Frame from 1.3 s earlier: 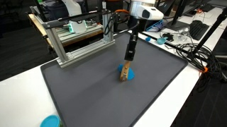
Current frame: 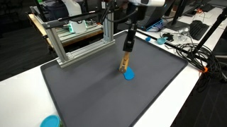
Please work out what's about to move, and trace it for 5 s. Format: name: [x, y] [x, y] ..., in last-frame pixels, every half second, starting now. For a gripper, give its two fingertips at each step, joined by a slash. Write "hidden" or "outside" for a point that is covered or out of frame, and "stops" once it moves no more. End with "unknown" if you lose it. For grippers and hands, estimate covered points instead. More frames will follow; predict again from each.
wooden roller: [124, 62] [133, 65] [124, 71] [114, 69] [123, 64] [131, 45] [121, 38] [122, 30] [113, 23] [107, 23] [102, 23]
gripper: [128, 48]/[129, 44] [136, 51]/[137, 47] [128, 58]/[129, 53] [116, 58]/[119, 53] [128, 50]/[130, 46] [133, 24]/[136, 22] [118, 20]/[123, 19] [118, 12]/[124, 11] [107, 3]/[113, 2] [102, 7]/[108, 6] [98, 7]/[104, 6]

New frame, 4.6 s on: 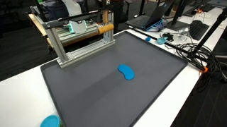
wooden roller: [105, 24] [101, 23] [99, 23] [98, 23] [96, 22] [96, 22] [96, 21] [97, 23] [97, 25] stops
gripper: [101, 7]/[108, 6] [97, 6]/[104, 5] [96, 8]/[102, 7] [94, 8]/[100, 7] [93, 9]/[99, 8] [93, 8]/[99, 6] [88, 6]/[100, 4] [87, 10]/[99, 8] [87, 11]/[98, 6] [87, 9]/[99, 4] outside

